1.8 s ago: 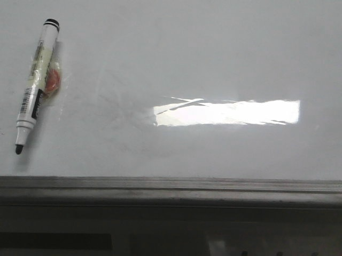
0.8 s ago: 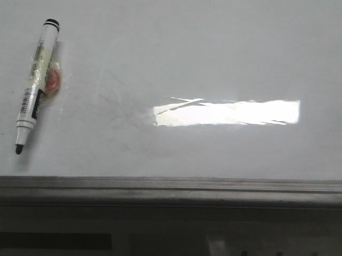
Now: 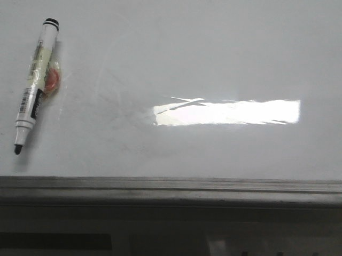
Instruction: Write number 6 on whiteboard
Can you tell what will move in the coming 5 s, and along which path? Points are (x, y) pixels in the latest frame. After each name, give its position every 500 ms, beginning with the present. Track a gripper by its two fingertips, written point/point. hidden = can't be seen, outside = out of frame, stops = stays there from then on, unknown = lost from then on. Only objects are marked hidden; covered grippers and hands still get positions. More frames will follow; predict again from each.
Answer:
white marker with taped red magnet: (36, 86) (36, 86) (36, 86) (36, 86) (36, 86) (38, 86) (59, 84) (120, 67) (134, 58) (137, 60) (134, 41)
left black gripper: outside outside outside outside outside (52, 109)/(43, 101) (62, 111)/(56, 104) (112, 109)/(100, 92) (125, 107)/(113, 85) (126, 111)/(115, 88) (83, 81)/(72, 64)
right black gripper: outside outside outside outside outside outside outside (276, 54)/(296, 52) (175, 32)/(204, 32) (152, 22)/(180, 25) outside

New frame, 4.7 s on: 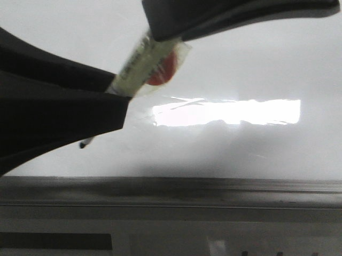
white marker with taped red magnet: (138, 61) (131, 28) (126, 25) (145, 60) (115, 32) (89, 23) (69, 41) (55, 57) (41, 72) (32, 99) (32, 184)
left black gripper: (126, 113)/(114, 90) (54, 59)/(44, 48) (10, 27)/(2, 23) (10, 28)/(2, 23) (39, 63)/(20, 41) (66, 87)/(39, 56) (82, 95)/(54, 68) (70, 100)/(48, 80) (58, 105)/(42, 92) (50, 107)/(38, 99) outside
right black gripper: (149, 23)/(175, 26) outside outside (149, 26)/(170, 31) outside outside (85, 1)/(111, 0) (103, 4)/(123, 0) (121, 8)/(136, 0) (132, 10)/(143, 0) outside

